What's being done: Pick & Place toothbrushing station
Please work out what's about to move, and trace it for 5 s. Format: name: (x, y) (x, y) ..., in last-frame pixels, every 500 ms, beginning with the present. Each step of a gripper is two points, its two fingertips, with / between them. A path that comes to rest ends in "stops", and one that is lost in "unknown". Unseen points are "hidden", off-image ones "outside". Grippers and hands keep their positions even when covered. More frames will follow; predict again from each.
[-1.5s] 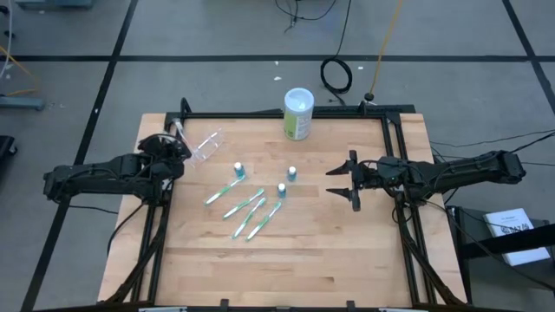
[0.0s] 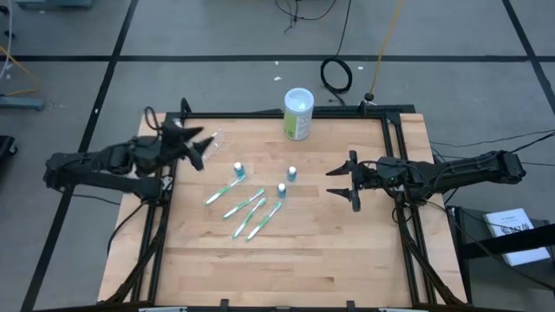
small blue bottle with white cap: (239, 171) hidden hidden (239, 171) hidden hidden hidden hidden (213, 145) hidden hidden
robot's left gripper: (205, 128)/(215, 137) (233, 147)/(242, 160) (241, 162)/(248, 175) (235, 158)/(243, 169) (235, 158)/(243, 168) (236, 162)/(241, 169) (237, 163)/(240, 168) (237, 163)/(240, 167) (214, 145)/(218, 147) (192, 132)/(197, 133) (188, 131)/(193, 131)

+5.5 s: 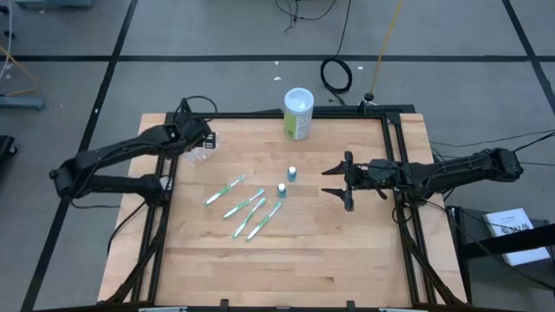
robot's left gripper: (192, 134)/(198, 134) (197, 134)/(202, 134) (198, 138)/(203, 138) (198, 141)/(203, 141) (199, 140)/(206, 140) (198, 141)/(209, 141) (207, 133)/(217, 135) (235, 142)/(240, 152) (246, 153)/(250, 165) stops
robot's right gripper: (321, 188)/(322, 174) (321, 188)/(322, 175) (321, 188)/(322, 175) (321, 188)/(322, 175) (321, 188)/(322, 175) (321, 188)/(322, 175) (321, 188)/(322, 175) (309, 192)/(310, 180) (298, 189)/(302, 176) (288, 184)/(293, 173) (288, 180)/(291, 172)

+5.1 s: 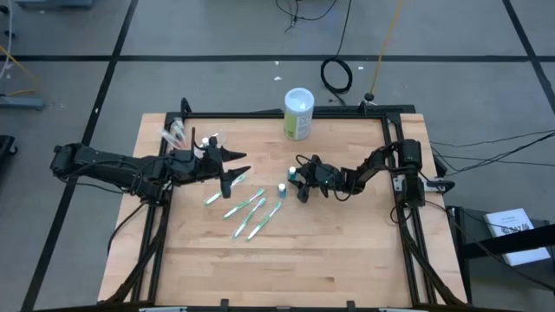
small blue bottle with white cap: (291, 174) (291, 174) (291, 174) (293, 175) (294, 181) (295, 185) stops
robot's left gripper: (247, 154)/(250, 166) (247, 154)/(251, 165) (247, 154)/(251, 165) (261, 157)/(266, 168) (276, 164)/(278, 175) (298, 178)/(297, 190) (299, 174)/(299, 186) (299, 177)/(299, 188) (299, 177)/(299, 188) (297, 177)/(298, 188) (289, 172)/(290, 183)
robot's right gripper: (288, 180)/(291, 172) (288, 177)/(289, 173) (287, 178)/(288, 174) (287, 179)/(288, 175) (292, 183)/(292, 179) (292, 188)/(292, 183) stops

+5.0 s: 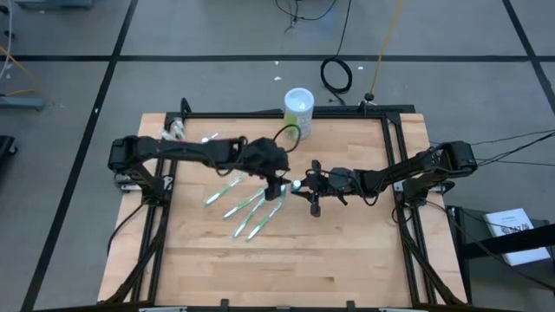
small blue bottle with white cap: (295, 186) (294, 187) (294, 192) (293, 194) (293, 193) (293, 193) (293, 193) (293, 193) (292, 192) (284, 182) hidden
robot's left gripper: (288, 170)/(290, 181) (285, 173)/(285, 185) (287, 185)/(286, 197) (296, 182)/(295, 195) (295, 185)/(295, 197) (295, 184)/(295, 196) (296, 188)/(296, 197) (296, 189)/(296, 196) (296, 189)/(296, 194) (286, 173)/(287, 178) (254, 142)/(256, 147)
robot's right gripper: (291, 191)/(291, 187) (290, 192)/(290, 187) (289, 199)/(289, 195) (289, 200)/(289, 196) (289, 200)/(289, 196) (289, 200)/(289, 196) (289, 200)/(289, 196) (289, 200)/(289, 196) (289, 201)/(289, 195) (292, 206)/(292, 191) (302, 200)/(302, 185)

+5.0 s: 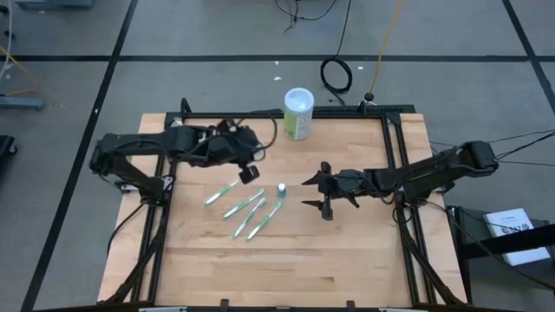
small blue bottle with white cap: hidden (229, 145) (197, 130) hidden hidden hidden hidden hidden hidden hidden (201, 141)
robot's left gripper: (256, 143)/(258, 149) (232, 137)/(235, 142) (190, 125)/(195, 126) (189, 127)/(193, 128) (192, 133)/(197, 134) (195, 135)/(200, 135) (197, 135)/(201, 136) (195, 136)/(205, 137) (195, 132)/(205, 133) (202, 131)/(211, 133) (224, 151)/(228, 161)
robot's right gripper: (301, 201)/(301, 186) (311, 193)/(312, 178) stops

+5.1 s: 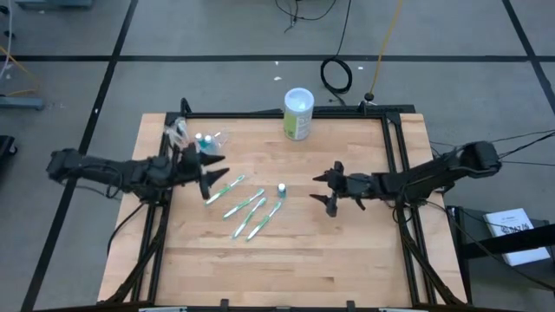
small blue bottle with white cap: (282, 191) (282, 191) (282, 191) (283, 190) (283, 189) (283, 191) (283, 197) (283, 203) (284, 209) stops
robot's left gripper: (225, 157)/(229, 167) (225, 164)/(228, 176) (226, 163)/(230, 175) (227, 164)/(231, 175) (227, 164)/(231, 175) (227, 164)/(231, 175) (230, 169)/(233, 181) (255, 185)/(255, 197) (279, 191)/(279, 205) (285, 201)/(284, 214) (287, 202)/(285, 215)
robot's right gripper: (310, 194)/(313, 180) (294, 203)/(297, 190) (282, 203)/(285, 190) (278, 196)/(283, 184) (279, 194)/(282, 186) (279, 192)/(281, 188) (276, 203)/(276, 198) (278, 209)/(278, 204) (281, 216)/(280, 210) stops

